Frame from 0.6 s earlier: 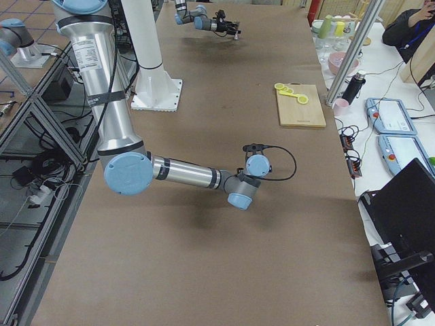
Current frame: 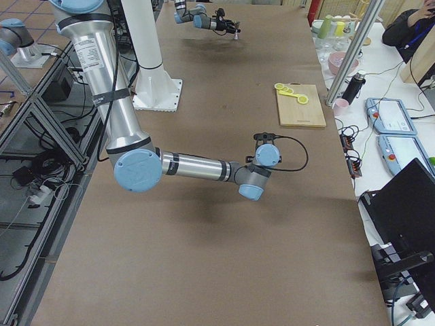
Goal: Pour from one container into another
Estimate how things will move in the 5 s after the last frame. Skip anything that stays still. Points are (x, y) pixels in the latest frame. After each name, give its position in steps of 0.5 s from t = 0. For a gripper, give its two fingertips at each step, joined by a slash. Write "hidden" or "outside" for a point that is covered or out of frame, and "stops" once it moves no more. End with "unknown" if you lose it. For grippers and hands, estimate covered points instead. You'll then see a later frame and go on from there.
robot's left gripper: (237, 26)/(240, 32) (237, 21)/(239, 26) (235, 14)/(237, 20) (238, 13)/(240, 20) (252, 12)/(253, 21) (267, 13)/(267, 20) (268, 4)/(265, 11) outside/(256, 3) outside/(246, 2) outside/(242, 3) outside/(237, 3)
robot's right gripper: (254, 161)/(273, 161) (275, 149)/(294, 152) (300, 153)/(321, 160) (308, 168)/(327, 179) (295, 179)/(311, 195) (273, 190)/(282, 211) (254, 203)/(255, 226) (258, 210)/(258, 233) (264, 217)/(267, 241) (268, 211)/(273, 234) (266, 212)/(270, 235)

